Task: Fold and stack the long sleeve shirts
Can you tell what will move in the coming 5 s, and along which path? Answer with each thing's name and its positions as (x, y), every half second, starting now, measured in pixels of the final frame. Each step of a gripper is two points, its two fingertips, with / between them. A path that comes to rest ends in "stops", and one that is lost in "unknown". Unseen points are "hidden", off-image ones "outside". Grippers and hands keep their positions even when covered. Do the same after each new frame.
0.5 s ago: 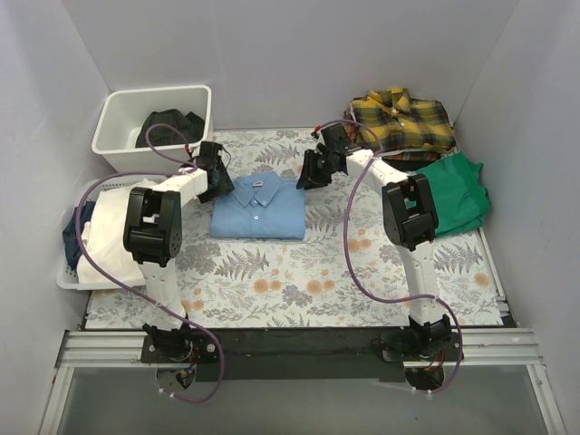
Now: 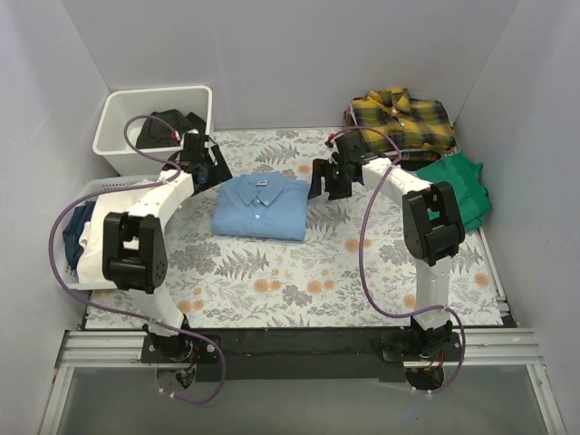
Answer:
folded light blue shirt: (261, 208) (259, 208) (257, 208) (264, 201) (287, 184) (310, 165) (335, 141) (353, 91) (357, 77) (385, 93) (399, 112)
robot's left gripper: (203, 188)/(226, 178) (208, 211)/(231, 200) (209, 225)/(231, 215) (214, 224)/(229, 218) (208, 226)/(232, 216) (206, 210)/(231, 200) (208, 212)/(233, 202) (209, 214)/(234, 205) (211, 215)/(235, 205) (215, 218)/(240, 209) (221, 215)/(245, 207)
robot's right gripper: (309, 197)/(328, 198) (300, 210)/(317, 213) (284, 209)/(299, 213) (280, 211)/(288, 213) (291, 214)/(291, 214) (343, 152)/(343, 152) (358, 137)/(358, 137) (375, 93)/(375, 93) (381, 79)/(381, 79) (415, 99)/(415, 99) (430, 116)/(430, 116)

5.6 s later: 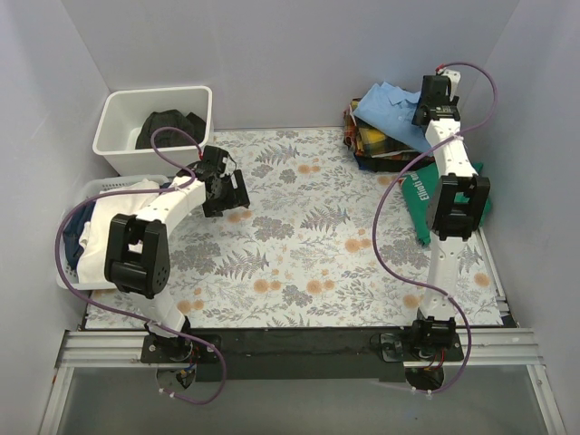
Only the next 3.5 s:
robot's left gripper: (223, 215)/(247, 207) (223, 215)/(248, 207) (223, 217)/(248, 209) (223, 215)/(248, 208) (223, 206)/(253, 197) (216, 192)/(247, 184) (214, 188)/(245, 179) (214, 194)/(245, 188)
robot's right gripper: (426, 121)/(442, 125) (431, 114)/(451, 121) (388, 95)/(408, 100) (385, 127)/(400, 130) (390, 100)/(410, 104) (362, 125)/(386, 123) (341, 198)/(363, 192) (339, 212)/(360, 207)

